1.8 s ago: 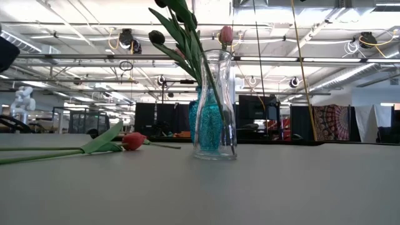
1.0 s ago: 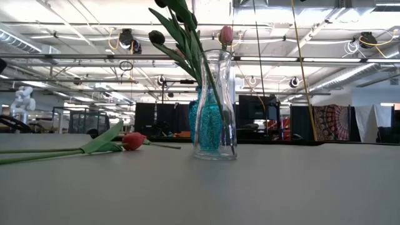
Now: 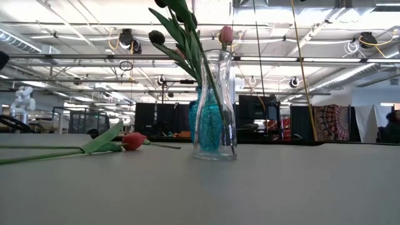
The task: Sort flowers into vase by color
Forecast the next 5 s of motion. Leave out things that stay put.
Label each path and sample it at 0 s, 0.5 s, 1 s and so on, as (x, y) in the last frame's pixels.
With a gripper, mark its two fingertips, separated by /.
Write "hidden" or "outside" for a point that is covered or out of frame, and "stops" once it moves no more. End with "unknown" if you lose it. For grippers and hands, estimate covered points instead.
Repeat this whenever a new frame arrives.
tulip with long green stem: (39, 147) (32, 95) (26, 43) (78, 18) (124, 4) hidden hidden hidden hidden hidden hidden

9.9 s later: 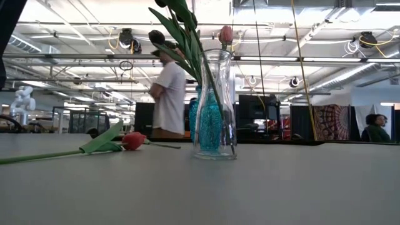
tulip with long green stem: hidden hidden hidden hidden hidden hidden (223, 10) (218, 18) (213, 26) (210, 34) (209, 39)

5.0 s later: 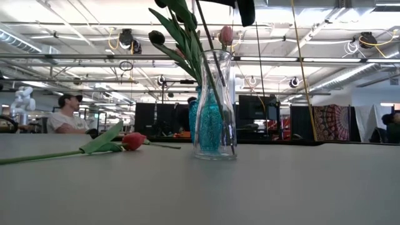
tulip with long green stem: (209, 39) (207, 41) (205, 42) (203, 44) (205, 47) (207, 50) (206, 53) (205, 56) stops
robot's left gripper: outside outside outside outside outside outside outside outside outside outside (82, 46)/(87, 43)
robot's right gripper: outside (192, 5)/(192, 5) (186, 5)/(186, 5) (183, 2)/(184, 5) outside/(189, 7) outside/(201, 17) outside/(219, 8) outside outside outside outside

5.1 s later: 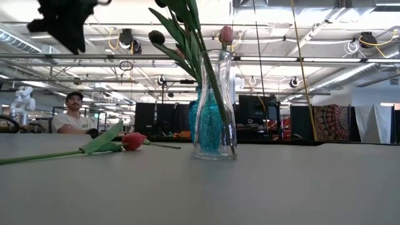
red tulip with broad leaves: (91, 148) (91, 148) (91, 148) (91, 148) (91, 148) (91, 148) (91, 148) (91, 148) (94, 149) (93, 147) (91, 122)
robot's left gripper: (78, 54)/(84, 51) (70, 78)/(79, 73) (80, 91)/(89, 86) (64, 114)/(74, 110) (79, 129)/(91, 123) (79, 146)/(91, 142) (89, 145)/(101, 141) (90, 155)/(102, 152) (90, 155)/(97, 154) (93, 155)/(94, 154) (87, 131)/(88, 131)

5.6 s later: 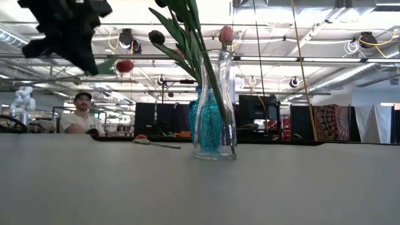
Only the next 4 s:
red tulip with broad leaves: (86, 73) (83, 43) (79, 13) hidden hidden hidden hidden hidden hidden
robot's left gripper: (94, 76)/(95, 76) (109, 29)/(109, 28) outside outside outside outside outside outside outside

